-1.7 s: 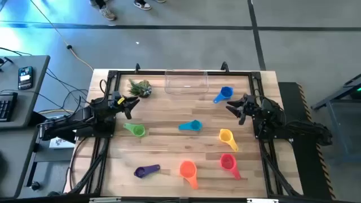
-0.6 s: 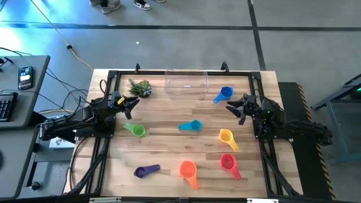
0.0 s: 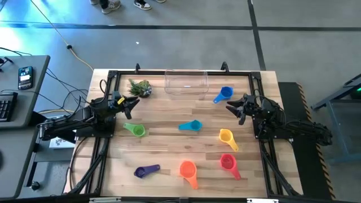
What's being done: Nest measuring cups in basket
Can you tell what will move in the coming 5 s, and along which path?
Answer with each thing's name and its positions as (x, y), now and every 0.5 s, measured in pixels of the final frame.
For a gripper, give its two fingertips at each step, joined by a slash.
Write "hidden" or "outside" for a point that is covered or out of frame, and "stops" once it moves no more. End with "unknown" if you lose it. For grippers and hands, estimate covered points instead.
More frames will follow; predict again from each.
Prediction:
robot's left gripper: (138, 98)/(139, 100) (138, 98)/(139, 100) (138, 98)/(139, 100) (138, 98)/(139, 100) (138, 99)/(139, 100) (138, 98)/(139, 99) (137, 94)/(137, 96) (139, 91)/(139, 93) (154, 100)/(154, 101) (166, 124)/(168, 126) (176, 142)/(178, 143)
robot's right gripper: (226, 106)/(226, 103) (226, 106)/(226, 103) (226, 106)/(226, 103) (226, 106)/(226, 103) (226, 106)/(226, 103) (226, 106)/(226, 103) (232, 102)/(232, 98) (240, 99)/(241, 96) (240, 102)/(241, 98) stops

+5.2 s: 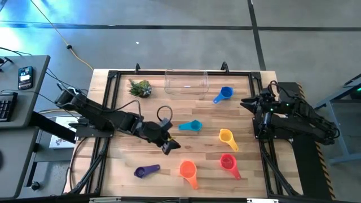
orange measuring cup: (189, 173) (189, 173) (189, 173) (189, 173) (189, 173) (188, 173) (186, 172) (179, 160) (178, 152) (179, 147) (179, 146)
robot's left gripper: (178, 145)/(180, 147) (183, 154)/(185, 156) (180, 161)/(183, 163) (178, 164)/(181, 166) (180, 164)/(182, 166) (179, 165)/(182, 167) (180, 165)/(180, 165) (171, 150)/(171, 150) (171, 142)/(171, 142) (171, 138)/(172, 139) (171, 137)/(173, 139)

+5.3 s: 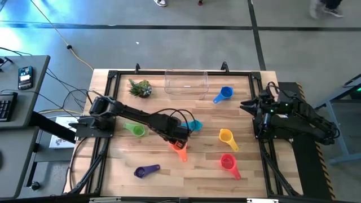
red measuring cup: (230, 165) (230, 165) (230, 165) (230, 165) (230, 165) (230, 165) (230, 164) (230, 163) (228, 161) (217, 153) (196, 143)
robot's left gripper: (170, 137)/(173, 139) (170, 125)/(172, 127) (161, 113)/(163, 116) (152, 112)/(154, 115) (152, 113)/(154, 116) (154, 114)/(156, 117) (154, 114)/(156, 117) (154, 114)/(156, 117) (154, 116)/(156, 119) (153, 124)/(154, 127) (143, 128)/(144, 131)
robot's right gripper: (239, 107)/(240, 104) (238, 111)/(237, 108) (229, 118)/(229, 114) (223, 140)/(225, 136) (222, 162)/(224, 157) (225, 171)/(226, 165) (223, 170)/(225, 165) (225, 168)/(226, 165) (223, 168)/(224, 168) (208, 157)/(208, 157) (190, 138)/(190, 138)

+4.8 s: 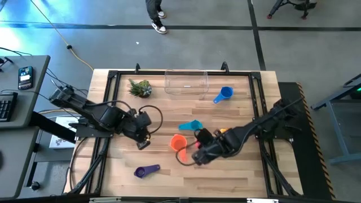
red measuring cup: (205, 145) (183, 139) (180, 144) stops
robot's left gripper: (147, 129)/(149, 132) (138, 126)/(140, 129) (137, 125)/(138, 128) (137, 125)/(138, 128) (137, 125)/(138, 128) (137, 125)/(138, 127) (137, 125)/(138, 127) (137, 124)/(138, 127) (137, 122)/(139, 125) (140, 107)/(142, 109) (144, 96)/(147, 98)
robot's right gripper: (198, 146)/(198, 146) (180, 134)/(180, 134) (175, 145)/(175, 145) (175, 146)/(175, 146) (175, 146)/(175, 146) (175, 149)/(176, 147) (179, 143)/(181, 141) (188, 125)/(191, 123) (210, 104)/(212, 102) (229, 94)/(233, 93) (231, 91)/(237, 91)

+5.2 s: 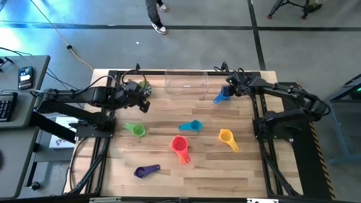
blue measuring cup: (224, 94) (224, 94) (225, 96) (223, 98) (213, 104) (195, 116) (184, 131) (181, 142) (181, 144) stops
robot's left gripper: (144, 94)/(147, 96) (144, 92)/(146, 93) (144, 92)/(146, 94) (145, 96)/(148, 98) (147, 101)/(149, 104) (148, 107)/(149, 109) (148, 114)/(149, 117) stops
robot's right gripper: (230, 91)/(235, 91) (230, 92)/(234, 92) (232, 94)/(232, 94) (230, 95)/(230, 94) (219, 97)/(219, 97) (199, 108)/(199, 108) (182, 125)/(182, 125) (182, 135)/(182, 135) stops

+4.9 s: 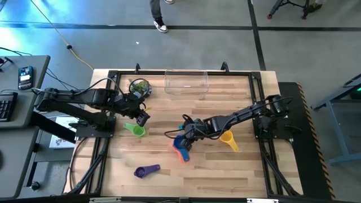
yellow measuring cup: (228, 139) (228, 139) (228, 139) (228, 139) (228, 139) (228, 139) (228, 139) (227, 139) (219, 139) (204, 138) (191, 136)
robot's left gripper: (148, 115)/(150, 117) (148, 115)/(149, 117) (148, 115)/(149, 117) (148, 115)/(149, 117) (148, 115)/(149, 117) (148, 114)/(150, 116) (148, 113)/(150, 115) (148, 112)/(150, 114) (148, 112)/(150, 114) (148, 110)/(149, 112) (143, 108)/(145, 110)
robot's right gripper: (182, 138)/(183, 136) (185, 137)/(187, 135) (201, 137)/(203, 135) (218, 142)/(219, 140) (226, 141)/(227, 139) (225, 143)/(227, 139) (222, 142)/(225, 137) (222, 140)/(222, 140) (214, 138)/(214, 138) (199, 131)/(199, 131) (183, 134)/(183, 134)

